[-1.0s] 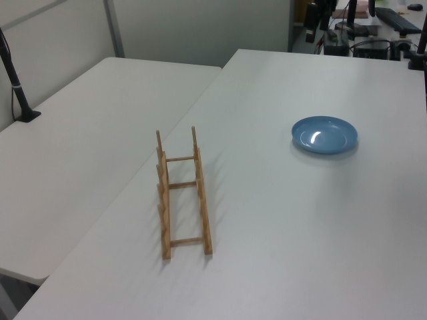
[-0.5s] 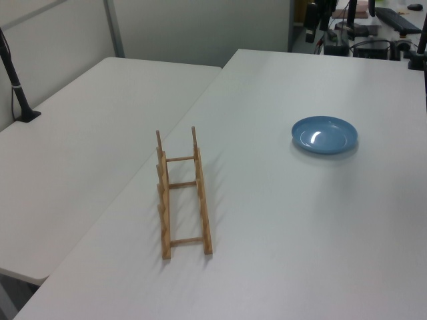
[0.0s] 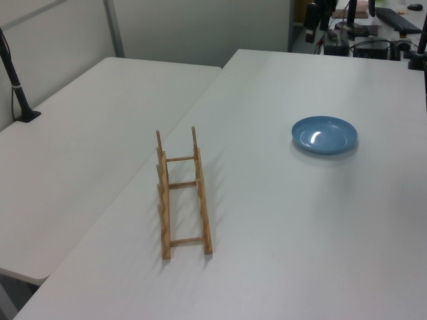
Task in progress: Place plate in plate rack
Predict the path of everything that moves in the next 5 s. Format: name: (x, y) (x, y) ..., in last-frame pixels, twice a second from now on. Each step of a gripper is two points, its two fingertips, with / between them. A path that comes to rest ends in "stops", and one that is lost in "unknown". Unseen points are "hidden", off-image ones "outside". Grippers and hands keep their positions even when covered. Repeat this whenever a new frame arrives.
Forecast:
blue plate: (324, 135) (324, 135) (324, 135) (324, 135) (324, 135) (324, 135) (324, 135) (305, 135) (273, 104) (236, 76) (206, 64)
gripper: (322, 31)/(309, 42) (321, 30)/(312, 42) (324, 33)/(324, 46) (330, 59)/(330, 72) (330, 85)/(327, 98) (331, 107)/(329, 119) (330, 118)/(327, 123) (316, 118)/(315, 119) (288, 86)/(287, 86) (256, 58)/(255, 59) (232, 43)/(231, 44)

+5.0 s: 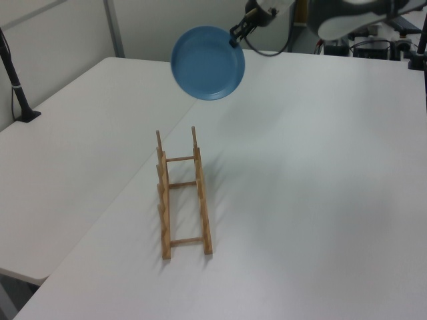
blue plate: (207, 63) (185, 68) (178, 83) (178, 100) (177, 110) (176, 117) (177, 129) (176, 134) stops
gripper: (233, 43)/(232, 44) (216, 46)/(215, 47) (209, 61)/(207, 62) (209, 80)/(208, 81) (209, 92)/(208, 93) (209, 99)/(207, 100) (209, 112)/(207, 113) (217, 107)/(198, 117) (230, 89)/(200, 96) (267, 66)/(238, 74) (303, 54)/(278, 65)

